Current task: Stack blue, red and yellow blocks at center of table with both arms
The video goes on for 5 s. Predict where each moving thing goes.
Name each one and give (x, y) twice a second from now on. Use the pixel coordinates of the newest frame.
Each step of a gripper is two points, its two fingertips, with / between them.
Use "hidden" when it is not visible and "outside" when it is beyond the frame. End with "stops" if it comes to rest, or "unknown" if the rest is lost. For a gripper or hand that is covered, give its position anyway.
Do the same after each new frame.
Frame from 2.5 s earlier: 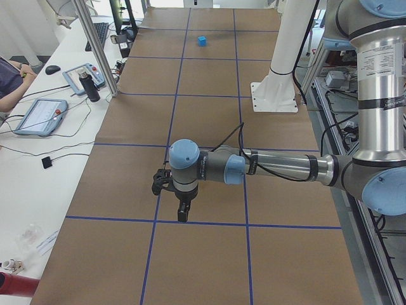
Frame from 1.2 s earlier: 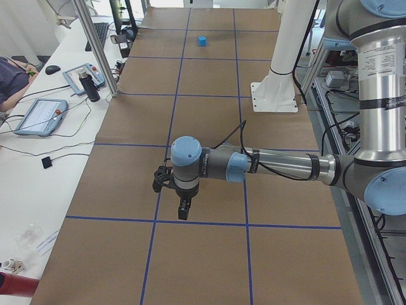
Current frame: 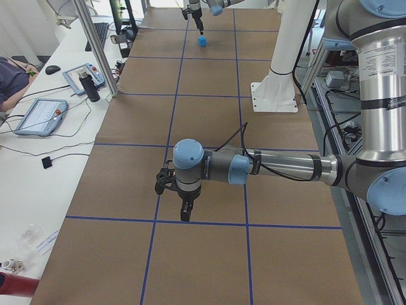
blue block: (202, 41) (202, 42) (202, 42) (198, 41) (192, 38) (189, 43) (191, 64) (194, 85) (194, 91) stops
robot's left gripper: (187, 218)/(192, 196) (187, 218)/(192, 196) (186, 217)/(192, 195) (186, 216)/(192, 195) (183, 214)/(189, 193) (180, 212)/(187, 191) (179, 212)/(185, 191) (176, 212)/(183, 191) (176, 212)/(182, 191) (173, 210)/(180, 189) (171, 197)/(174, 178)
robot's right gripper: (203, 36)/(200, 30) (205, 40)/(202, 35) (204, 44)/(201, 39) (202, 43)/(201, 40) (190, 39)/(189, 36) (185, 61)/(185, 57) (190, 85)/(190, 80) (194, 92)/(194, 87) (195, 95)/(196, 90) (193, 96)/(195, 87) (179, 75)/(182, 68)

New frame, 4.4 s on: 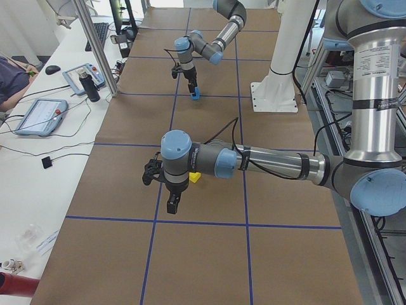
red block: hidden hidden (218, 166) (218, 166) (218, 166) (218, 166) (218, 166) (218, 165) (220, 163) (220, 154) (213, 123)
robot's left gripper: (174, 211)/(181, 190) (170, 202)/(175, 182) (186, 176)/(186, 160) (214, 162)/(213, 148) (221, 165)/(221, 151) (220, 169)/(221, 155) (218, 170)/(220, 157) (217, 172)/(219, 158) (217, 173)/(219, 161) (221, 162)/(222, 154) (211, 119)/(212, 113)
robot's right gripper: (194, 97)/(196, 88) (182, 81)/(185, 74) (174, 58)/(176, 52) (173, 44)/(174, 38) (175, 44)/(175, 37) (176, 46)/(176, 39) stops

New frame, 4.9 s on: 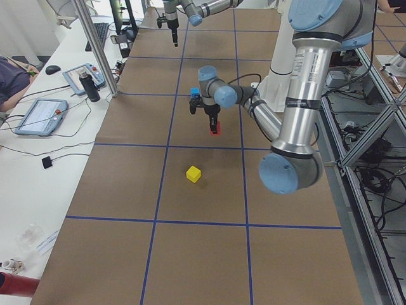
red block: (215, 128) (202, 91) (197, 86) (194, 84) (194, 85) (194, 86) (194, 87) (194, 87) hidden hidden hidden
robot's left gripper: (213, 127)/(214, 120) (200, 90)/(199, 85) (193, 85)/(193, 80) (195, 89)/(195, 84) (195, 90)/(195, 85) (195, 91)/(194, 86) (194, 91)/(193, 82) (188, 86)/(187, 76) (180, 107)/(181, 96) (185, 140)/(190, 128) (189, 158)/(199, 146)
robot's right gripper: (177, 47)/(177, 40) (176, 43)/(176, 36) (175, 27)/(175, 21) (181, 16)/(182, 10) (184, 13)/(184, 8) (184, 12)/(184, 7) (184, 10)/(184, 5) (190, 6)/(191, 1) (197, 2)/outside stops

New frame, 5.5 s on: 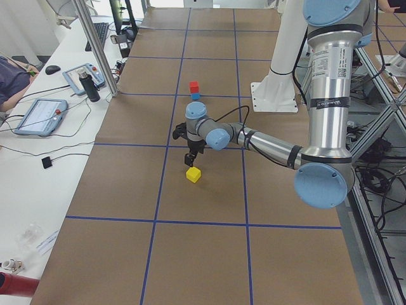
yellow block: (193, 174) (193, 174) (193, 174) (192, 169) (191, 164) (191, 145) (191, 115) (191, 86) (192, 75) (194, 76) (195, 77)
robot's left gripper: (191, 167)/(201, 155) (190, 174)/(200, 161) (190, 178)/(200, 166) (188, 179)/(198, 167) (188, 175)/(194, 168) (181, 140)/(186, 133) (188, 94)/(190, 88) (190, 80)/(190, 74) (191, 81)/(190, 75) (193, 82)/(192, 76) (194, 83)/(193, 77)

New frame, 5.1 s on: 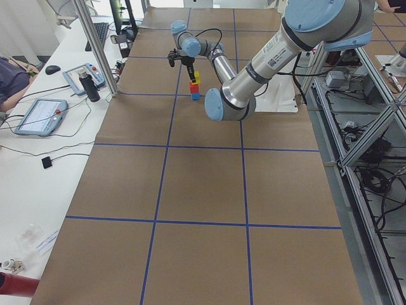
robot's left gripper: (194, 83)/(194, 77) (194, 84)/(194, 78) (194, 84)/(193, 79) (194, 85)/(193, 79) (193, 85)/(193, 79) (193, 85)/(192, 79) (193, 85)/(191, 75) (186, 89)/(185, 78) (176, 125)/(179, 112) (155, 199)/(164, 181) (153, 238)/(166, 215)

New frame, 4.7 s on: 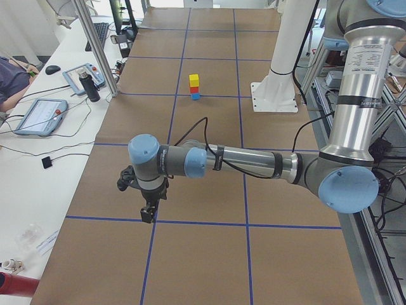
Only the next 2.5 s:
robot's left gripper: (153, 220)/(164, 199) (153, 237)/(165, 214) (158, 220)/(168, 199) stops

